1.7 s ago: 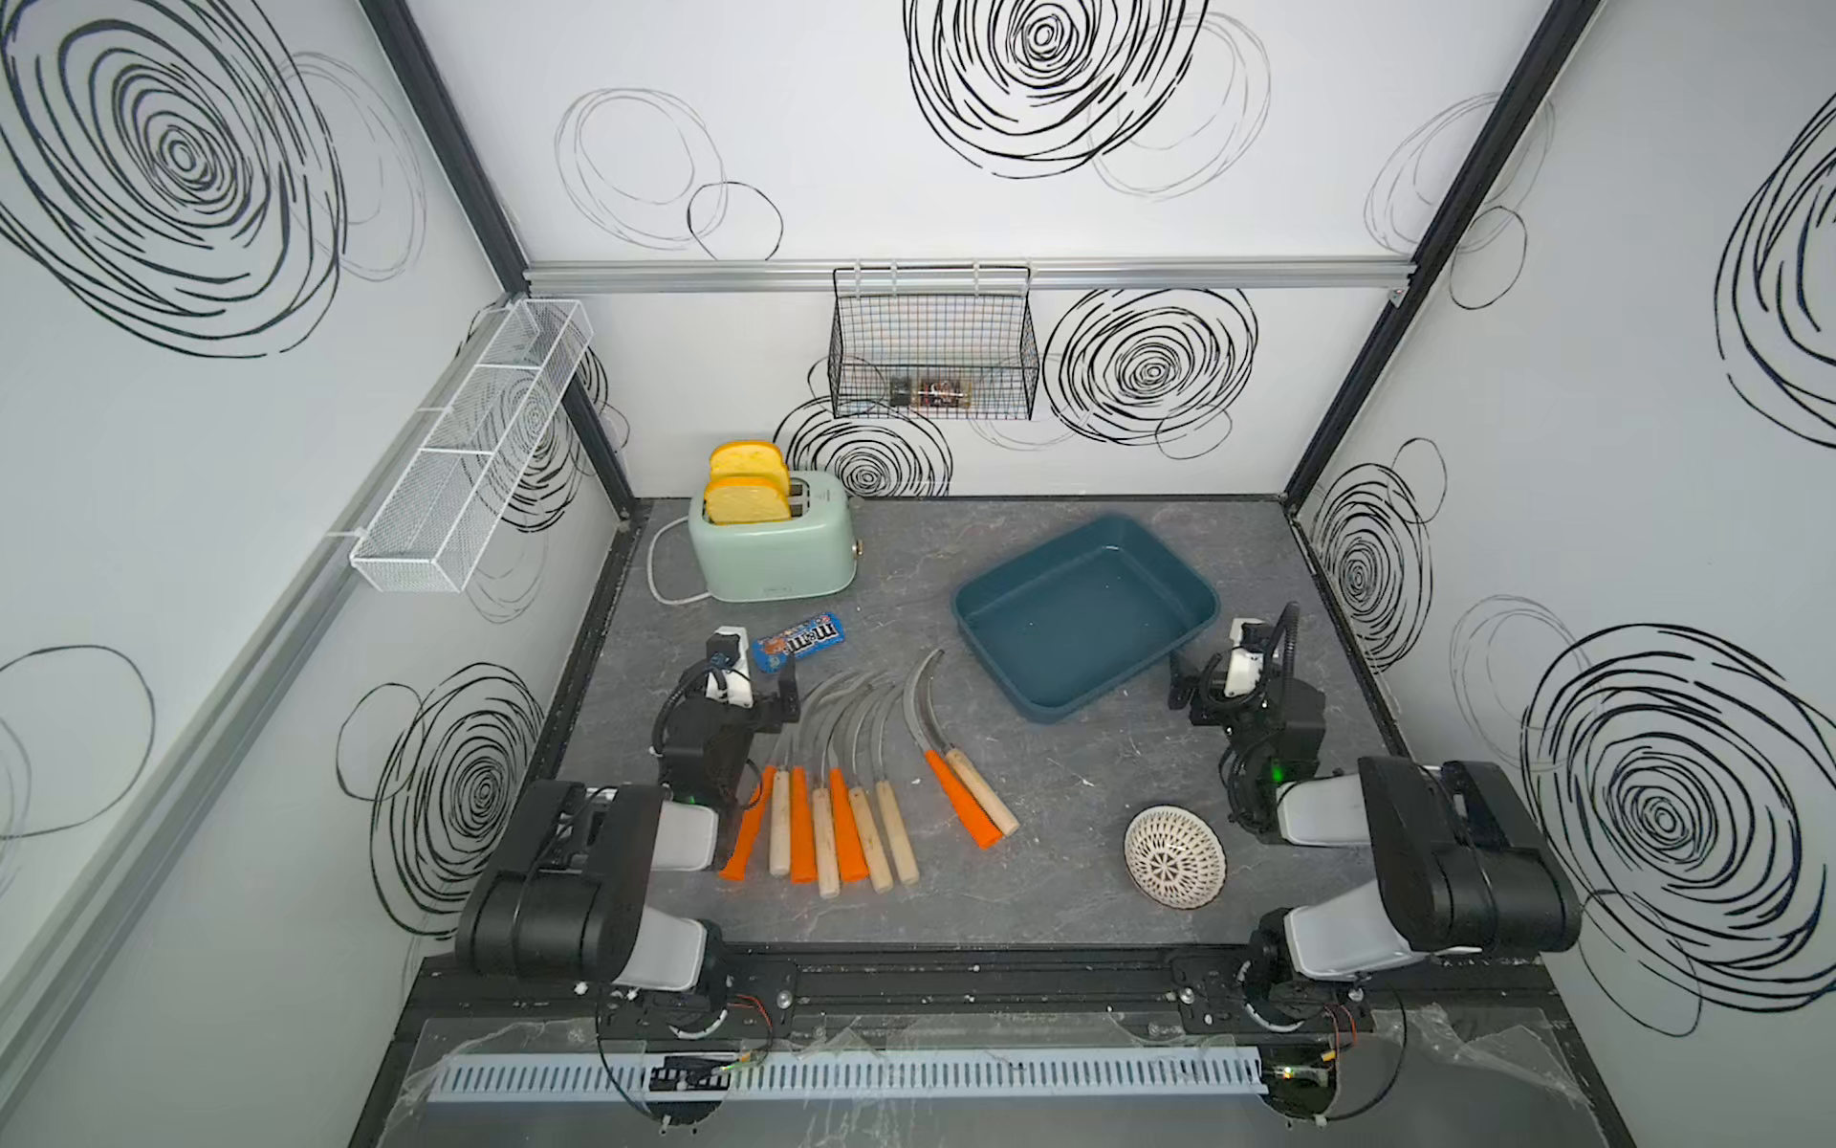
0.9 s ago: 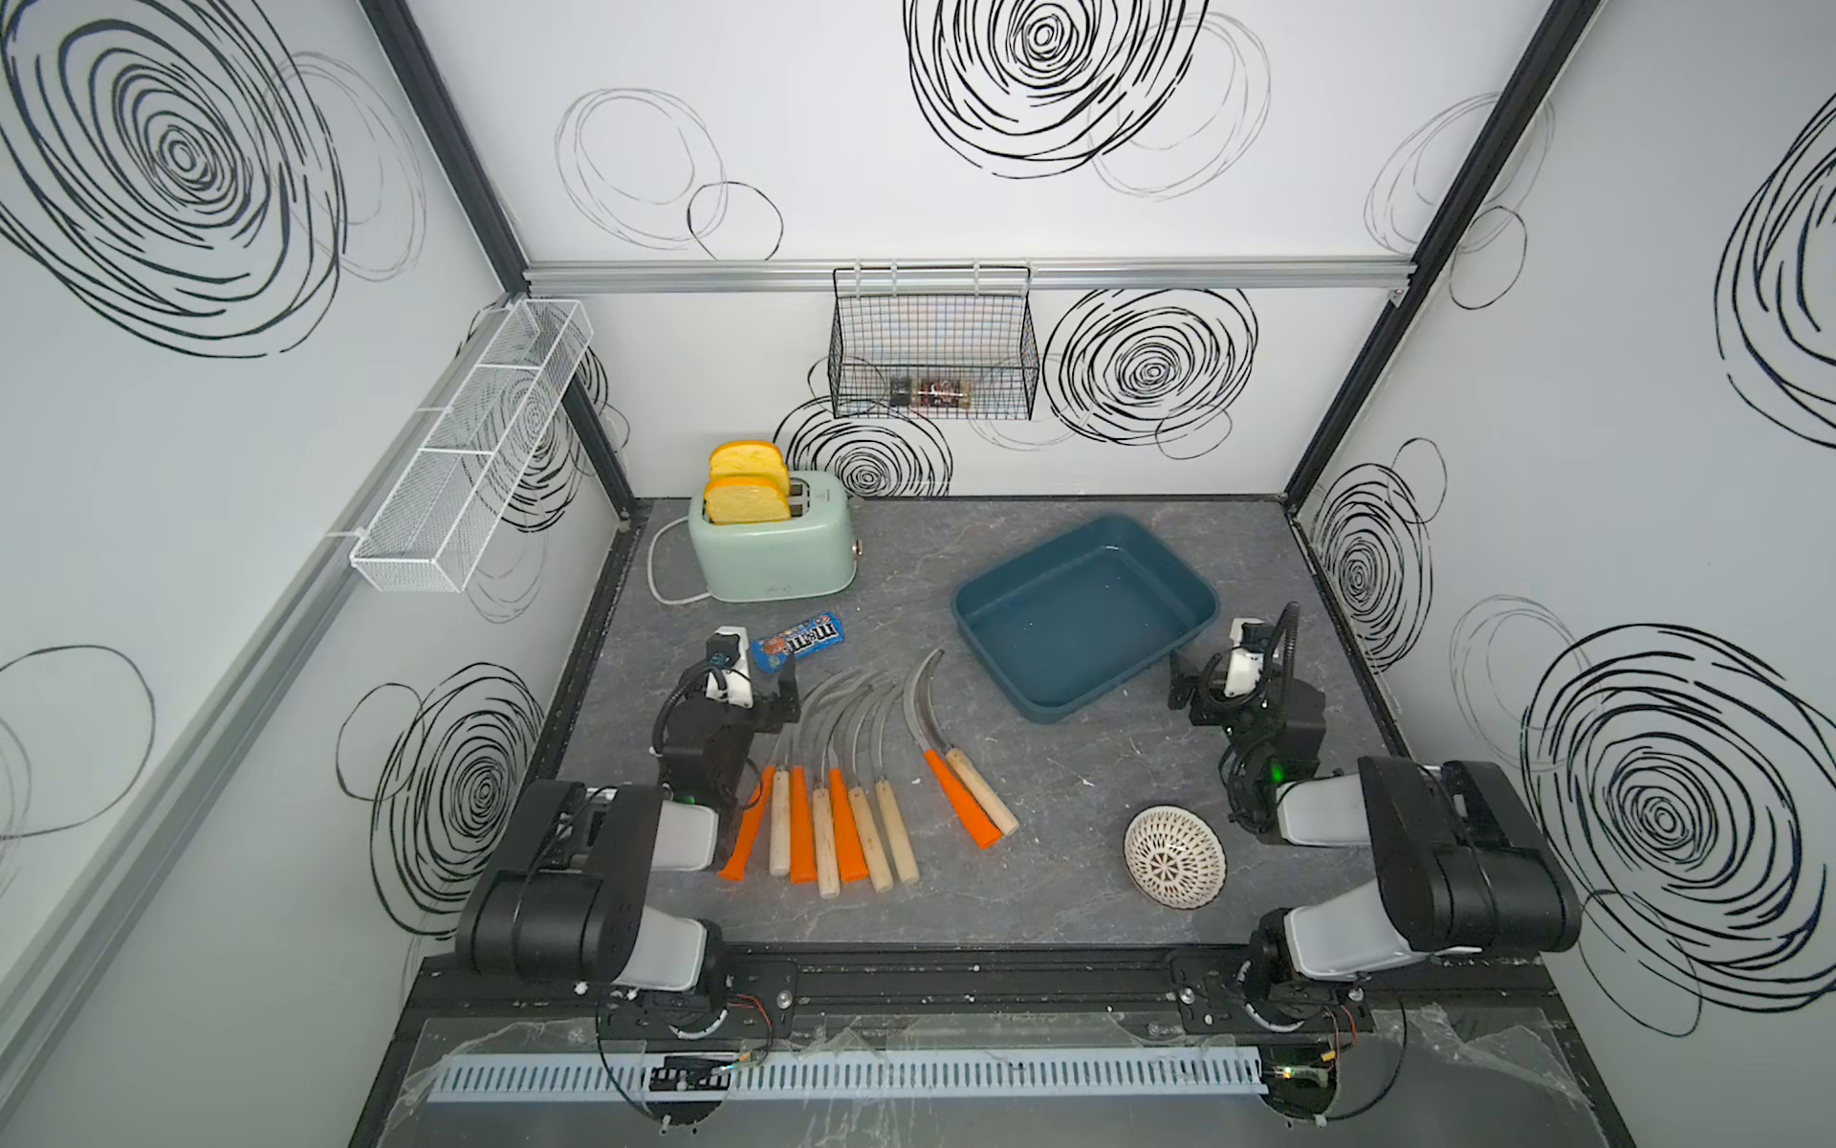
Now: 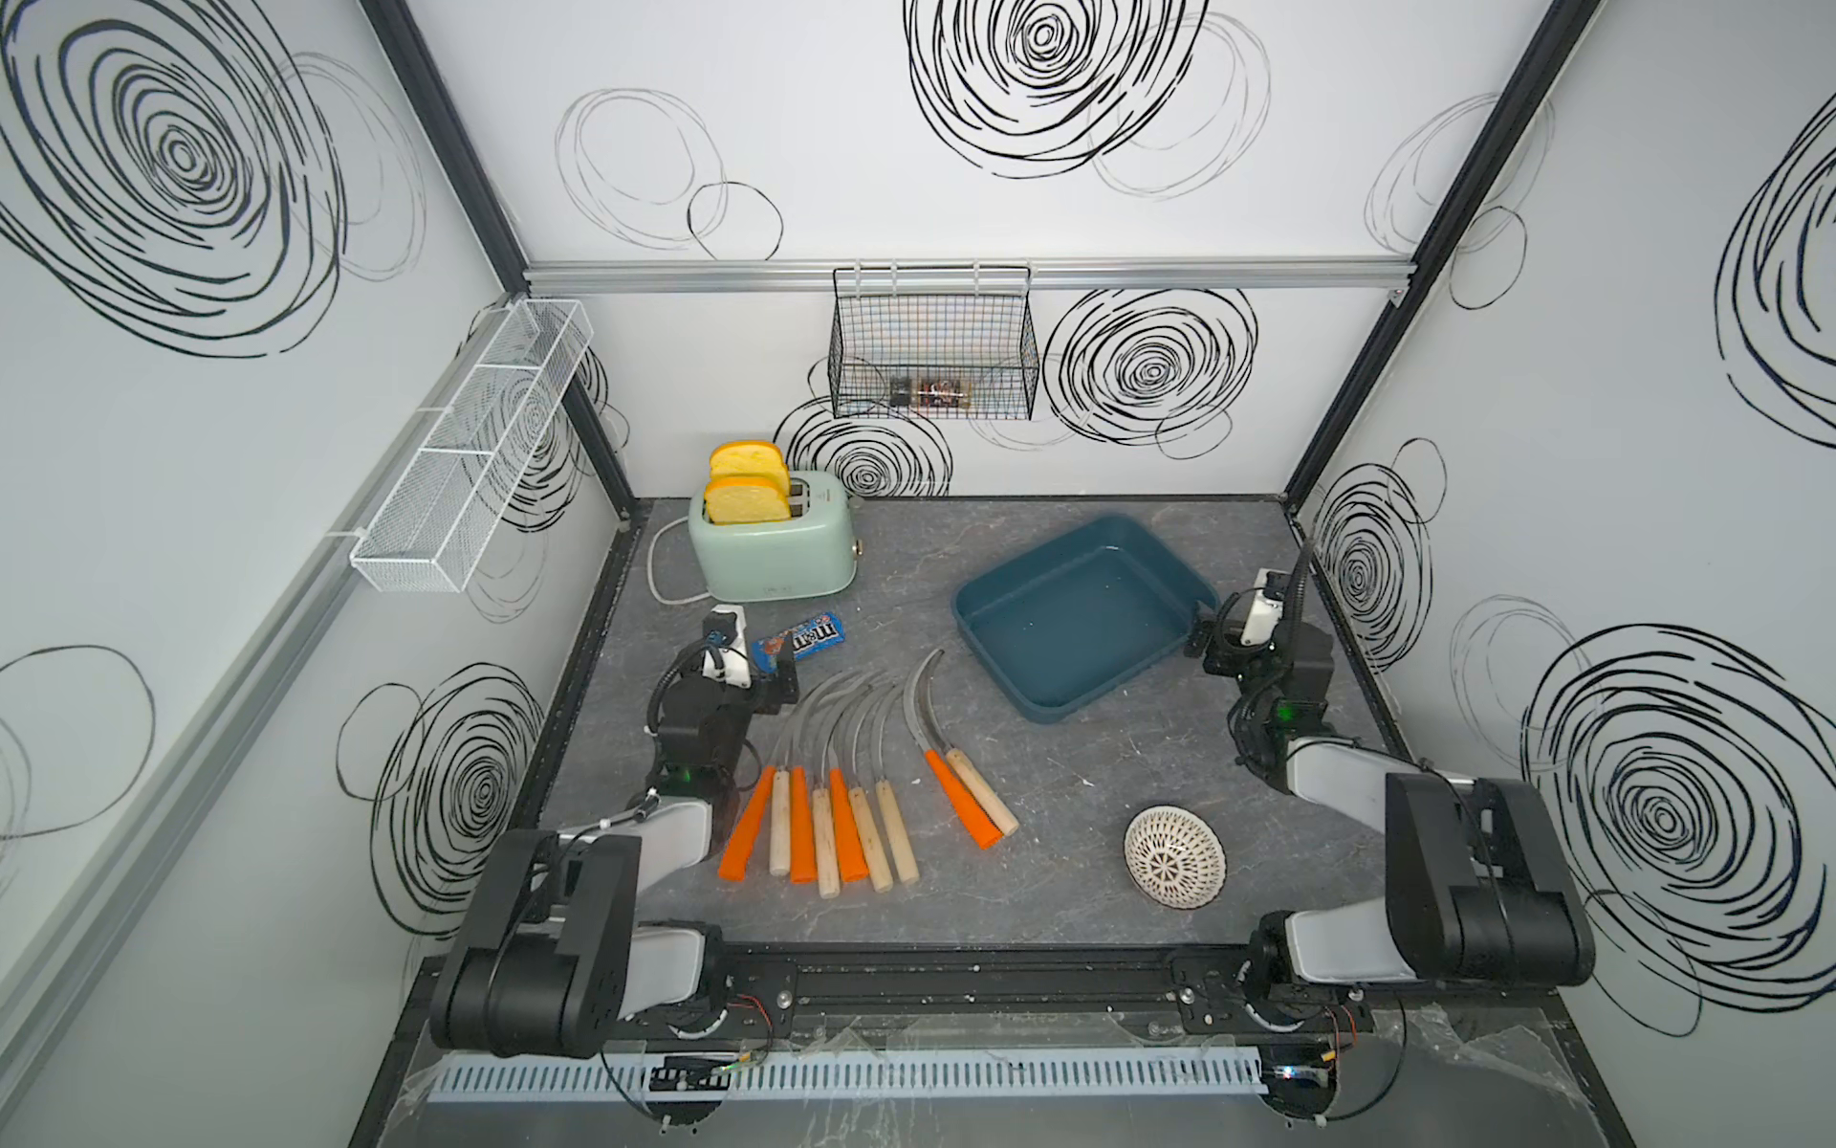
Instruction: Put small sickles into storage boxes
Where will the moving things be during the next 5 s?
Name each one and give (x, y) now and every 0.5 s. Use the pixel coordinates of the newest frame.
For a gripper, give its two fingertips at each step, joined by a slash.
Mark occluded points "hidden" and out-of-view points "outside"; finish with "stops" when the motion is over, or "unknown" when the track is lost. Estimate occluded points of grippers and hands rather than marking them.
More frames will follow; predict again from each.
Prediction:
robot's right gripper: (1195, 606)/(1262, 616) (1181, 577)/(1241, 595) (1117, 610)/(1163, 615) (1062, 652)/(1099, 646) (990, 717)/(1023, 697) (961, 777)/(988, 757) (963, 791)/(988, 772) stops

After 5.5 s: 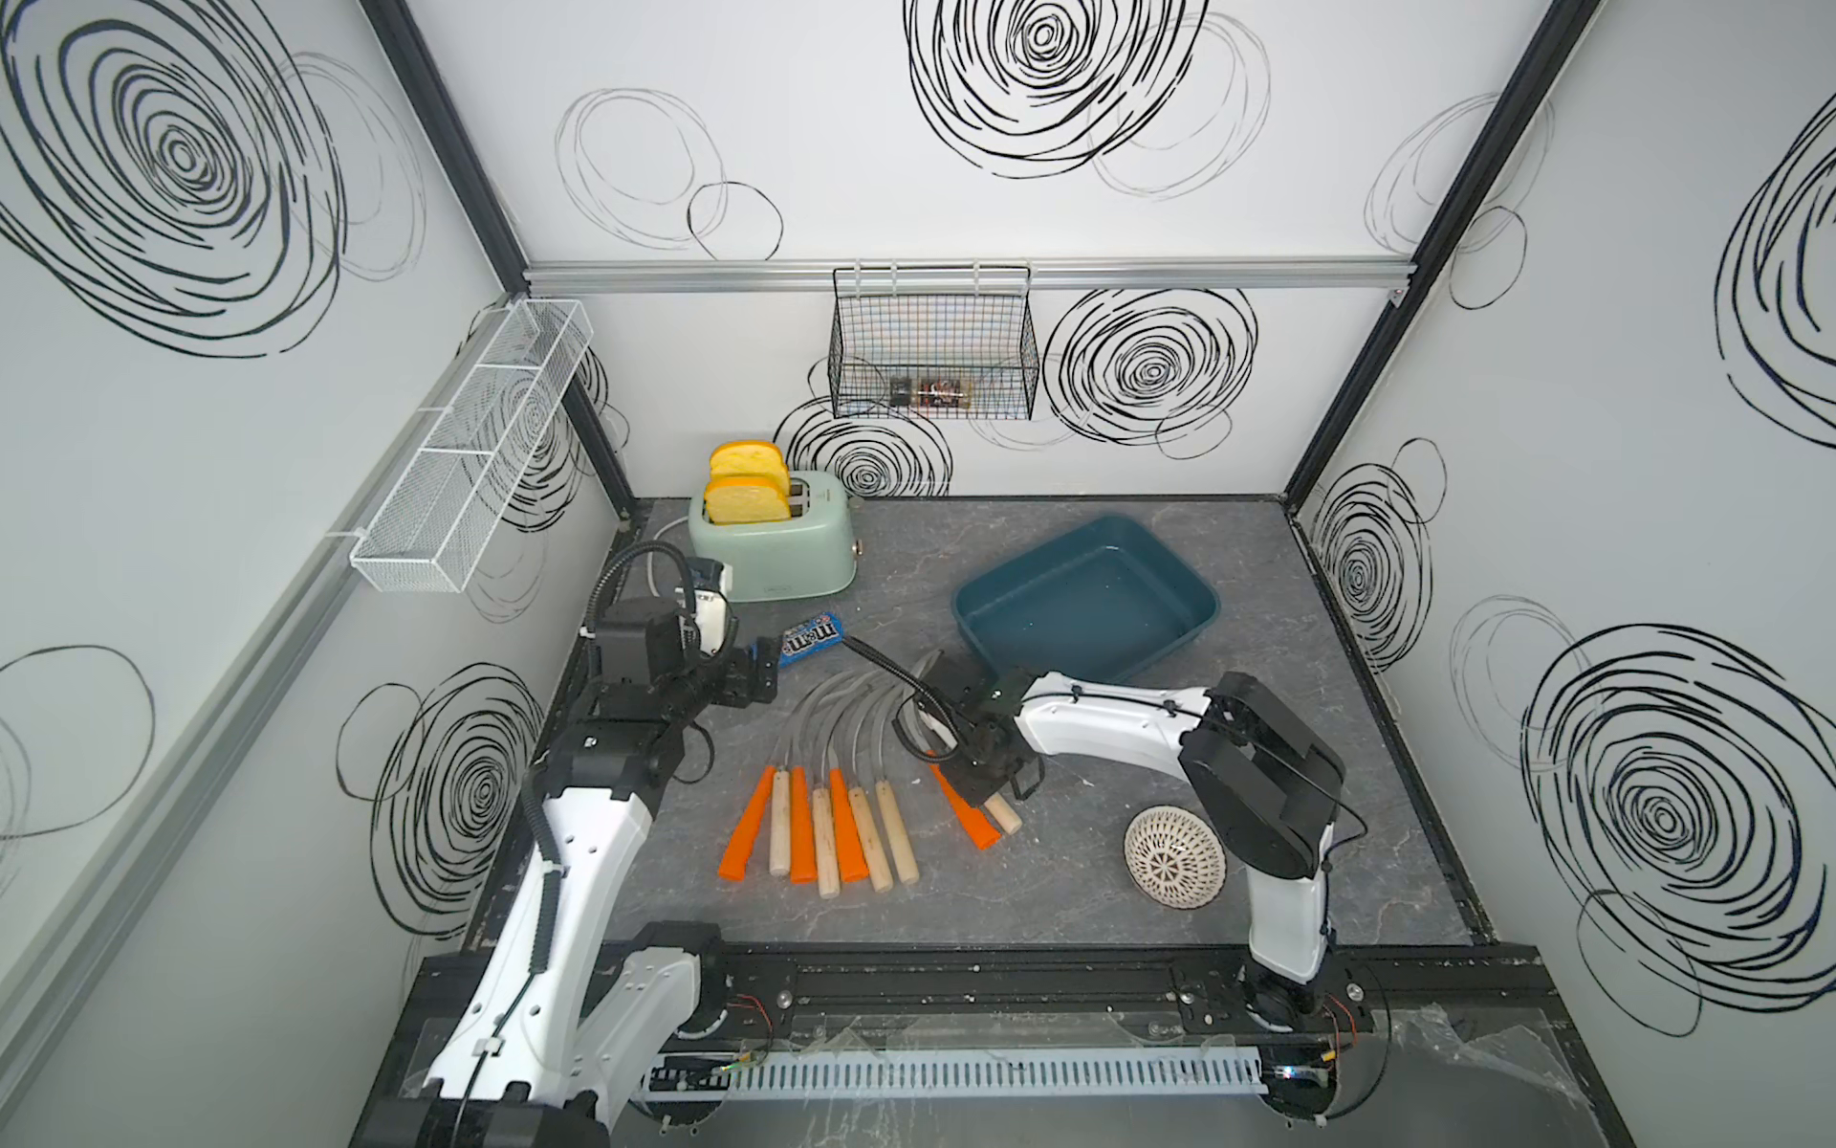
sickle with wooden handle: (967, 763) (967, 763) (967, 762) (967, 757) (967, 740) (974, 699) (1010, 635) (1038, 622) (1064, 614) stops
robot's right gripper: (968, 789)/(983, 775) (969, 787)/(980, 776) (967, 789)/(978, 779) (965, 782)/(976, 772) (956, 762)/(967, 752) (964, 719)/(976, 711) (1002, 644)/(1015, 640) (1044, 612)/(1057, 613) (1052, 625)/(1064, 630) stops

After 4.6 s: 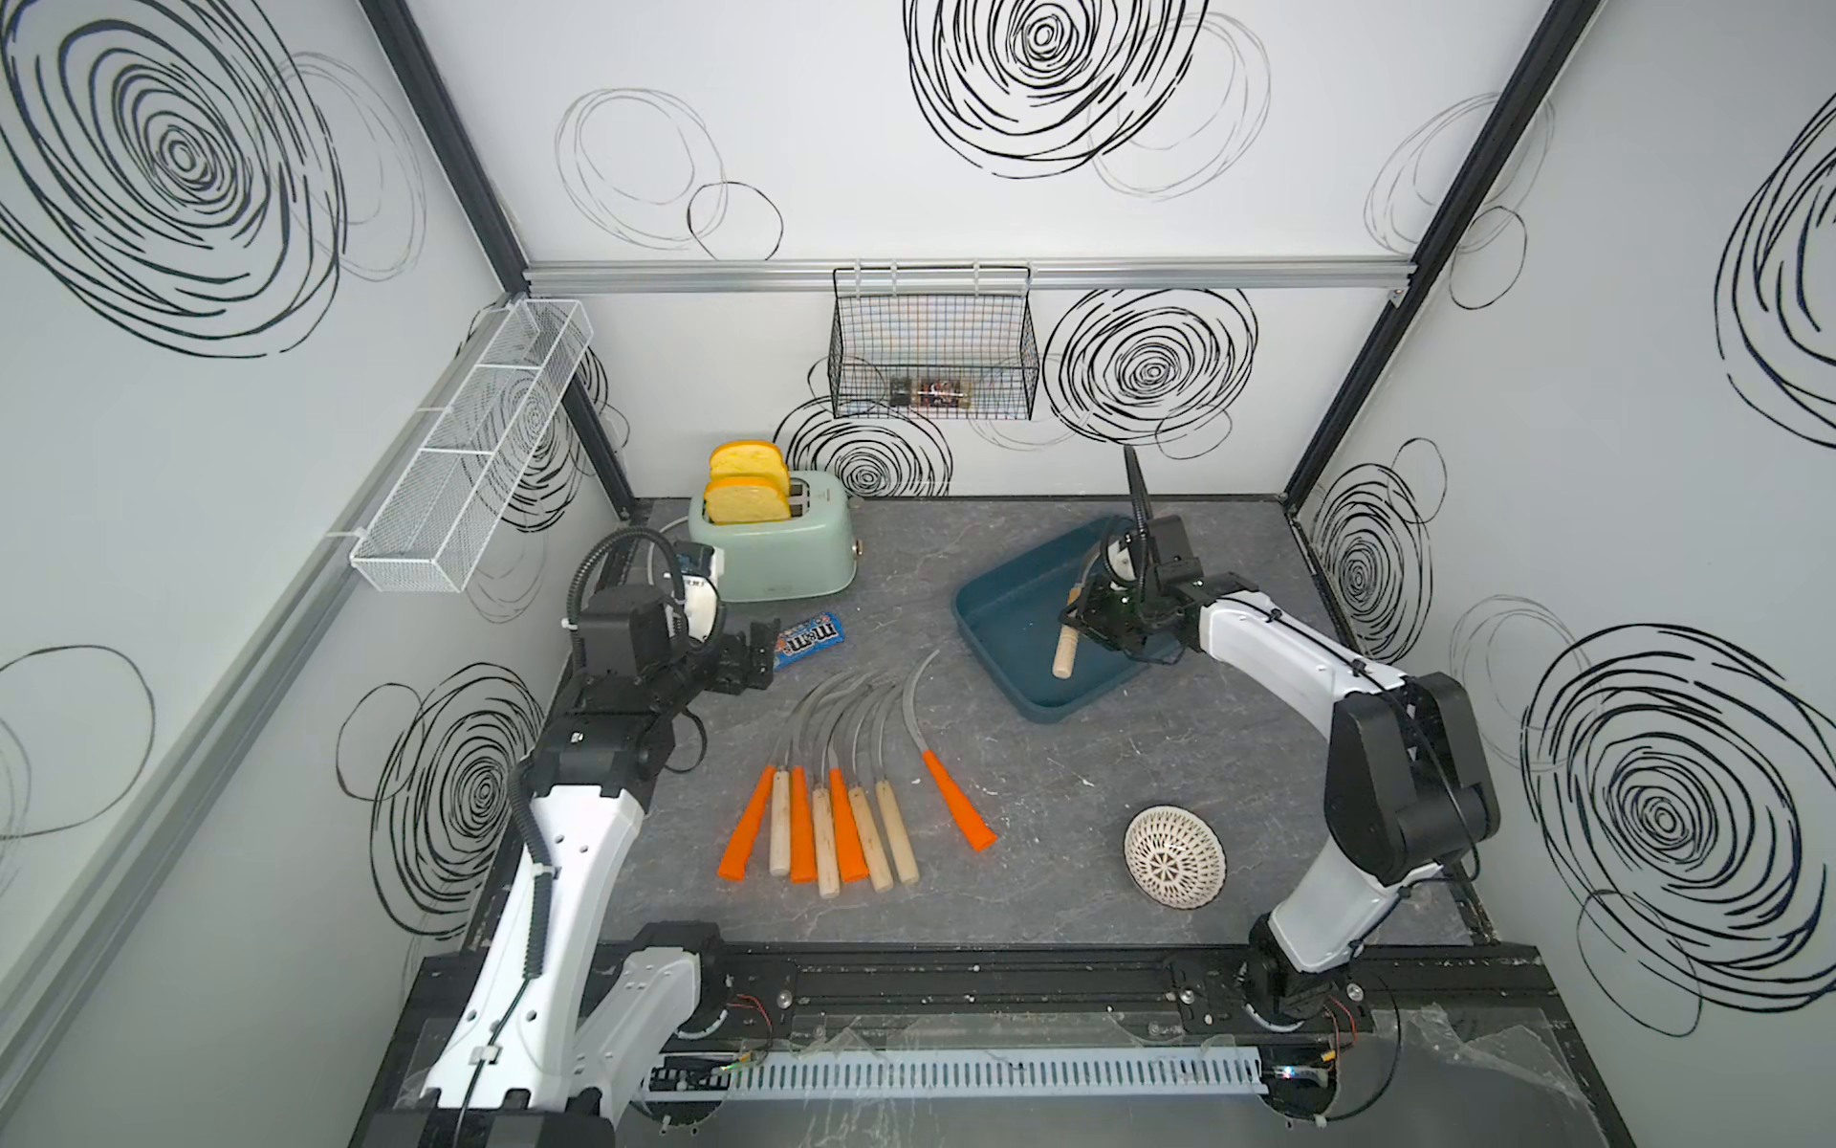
robot's right gripper: (1061, 618)/(1072, 625) (1065, 625)/(1075, 633) (1064, 636)/(1074, 644) (1058, 645)/(1068, 653) (1050, 643)/(1062, 650) (1045, 644)/(1061, 653) (1045, 642)/(1063, 651) (1044, 619)/(1066, 627) (1060, 620)/(1081, 624) (1042, 649)/(1072, 650) (1000, 685)/(1032, 679)

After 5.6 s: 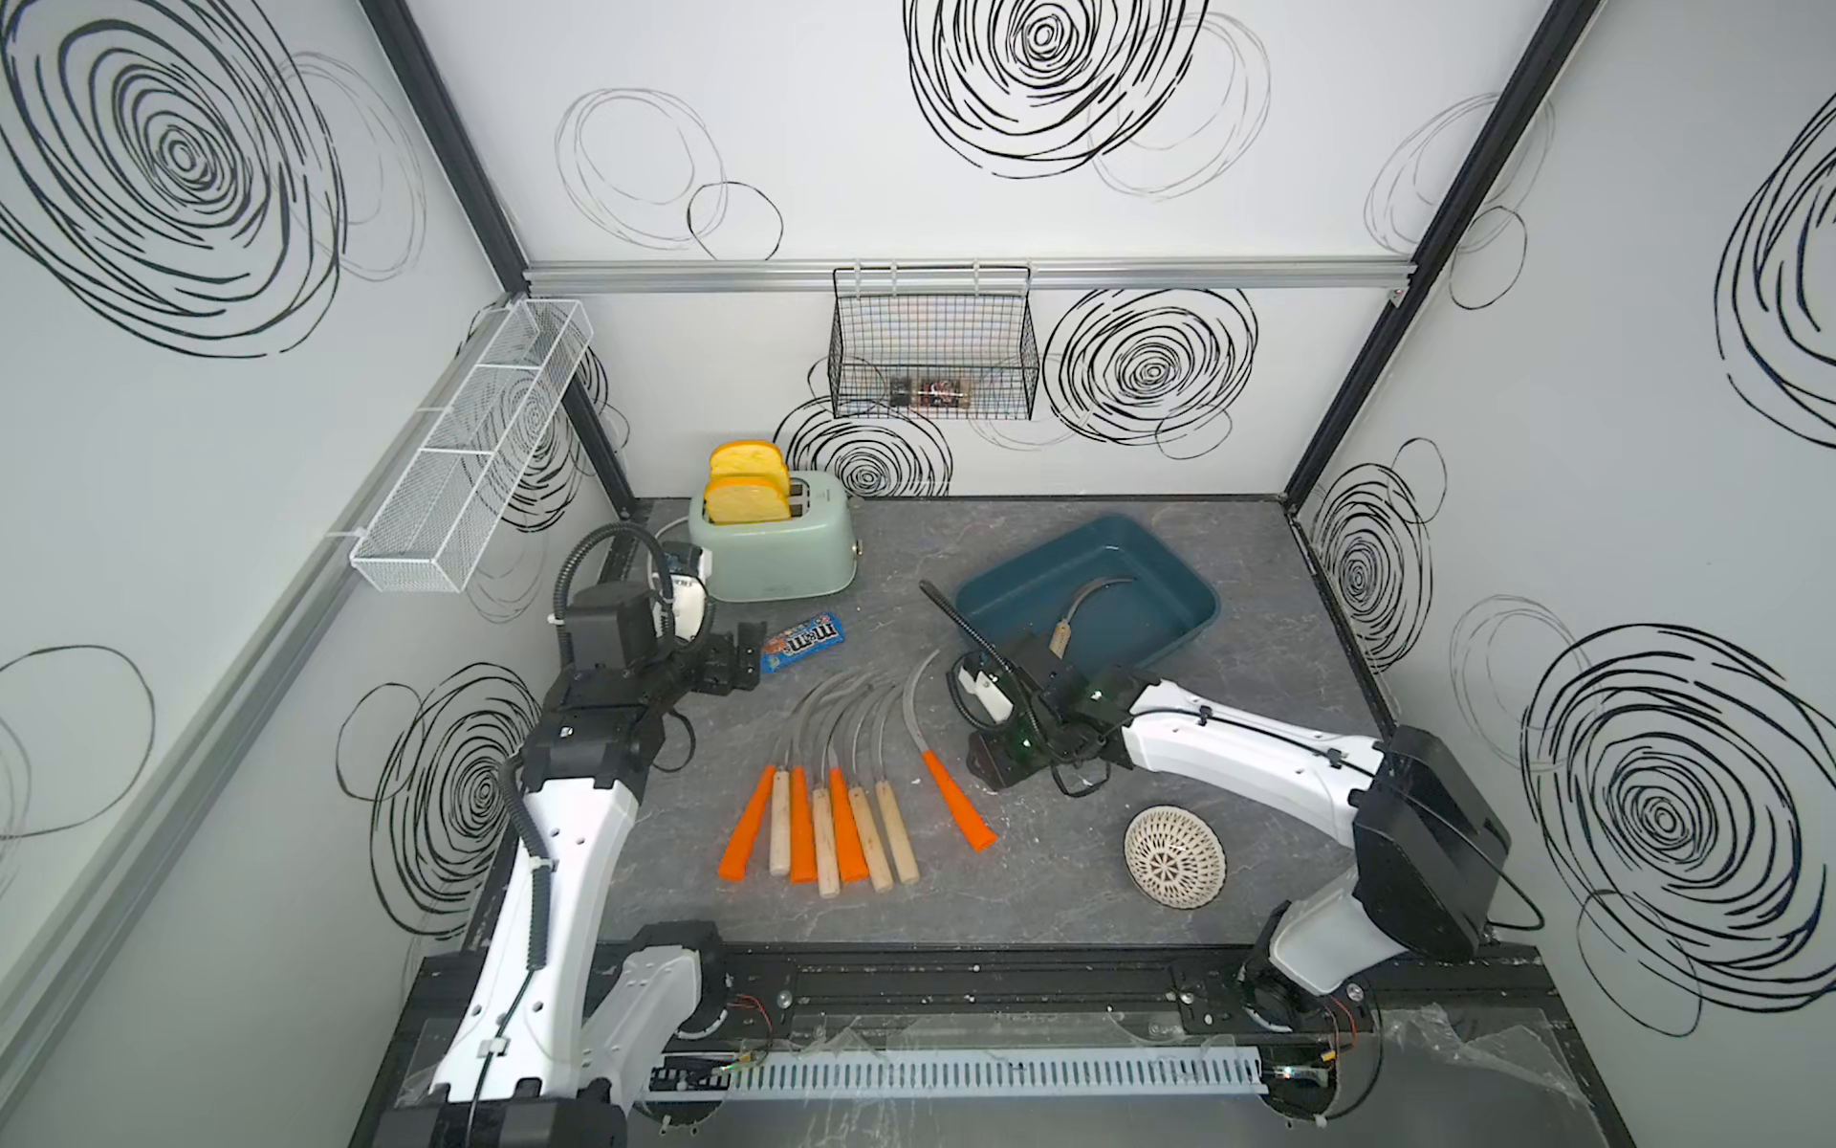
robot's right gripper: (969, 771)/(998, 756) (957, 806)/(987, 786) (951, 821)/(979, 800) stops

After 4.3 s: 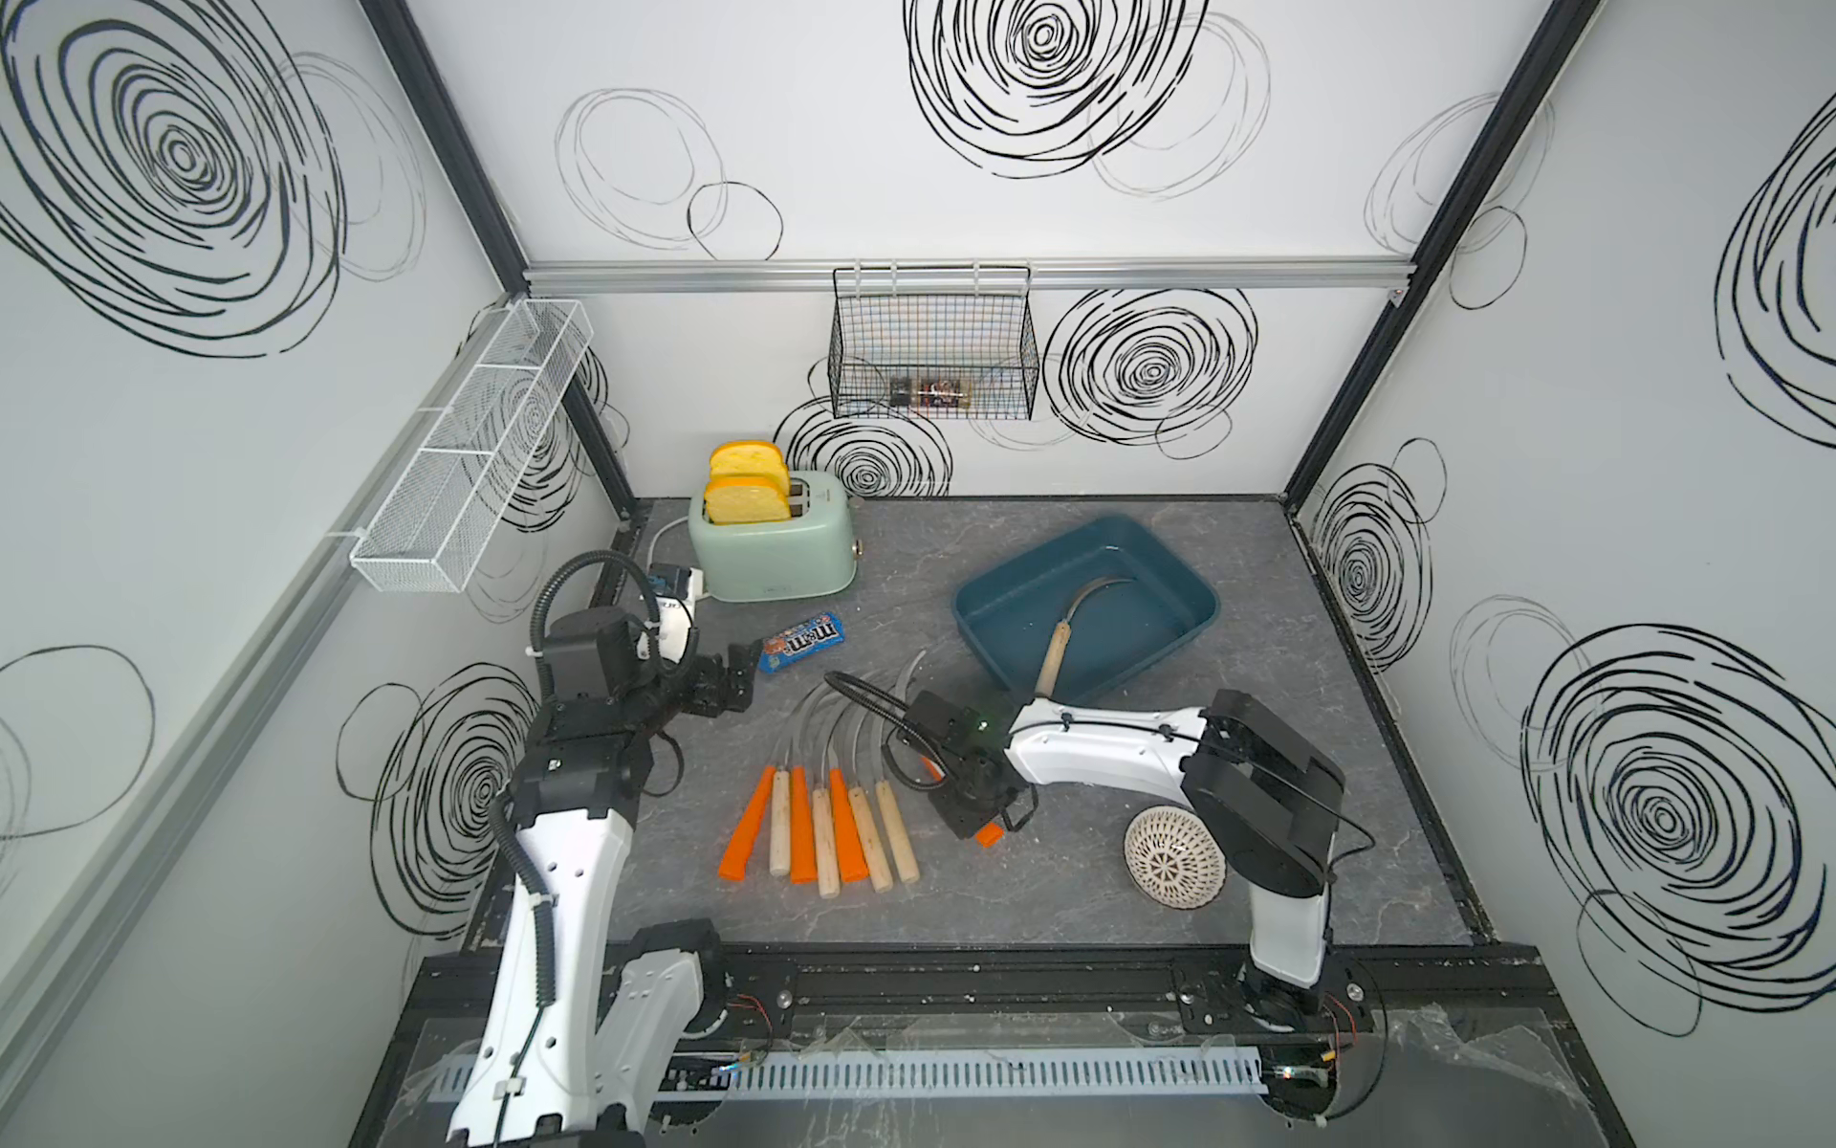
sickle with orange handle: (944, 775) (943, 775) (941, 775) (942, 772) (944, 766) (944, 765) (943, 751) (944, 716) (994, 664) (1053, 619) (1072, 612)
robot's right gripper: (959, 821)/(977, 806) (961, 819)/(975, 807) (962, 817)/(975, 805) (963, 817)/(977, 805) (964, 809)/(978, 798) (964, 809)/(978, 797) (964, 800)/(978, 788) (958, 762)/(973, 751) (996, 705)/(1012, 699) (1048, 658)/(1063, 657) (1062, 642)/(1076, 645)

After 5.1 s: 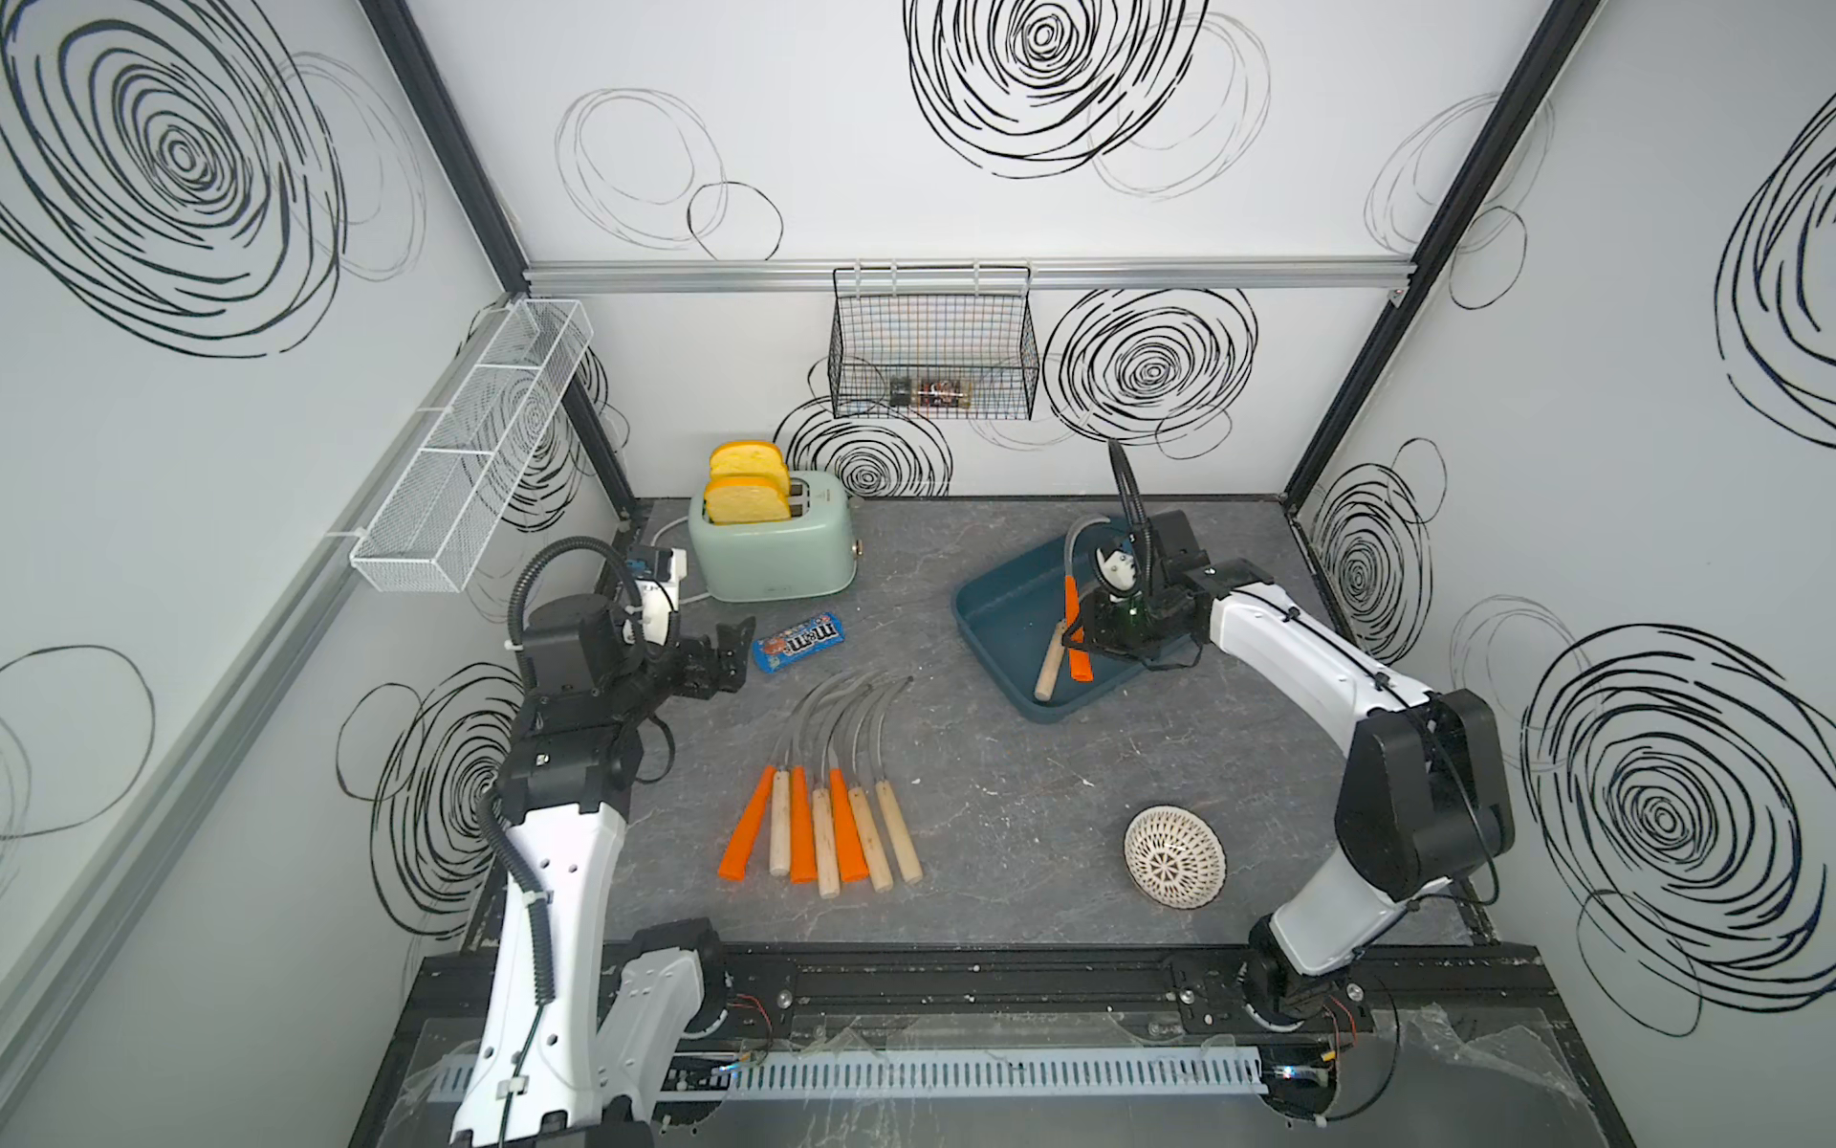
robot's left gripper: (675, 611)/(751, 621) (684, 612)/(759, 622) (693, 607)/(767, 618) (699, 604)/(772, 614) (709, 603)/(781, 616) (716, 582)/(787, 591) stops

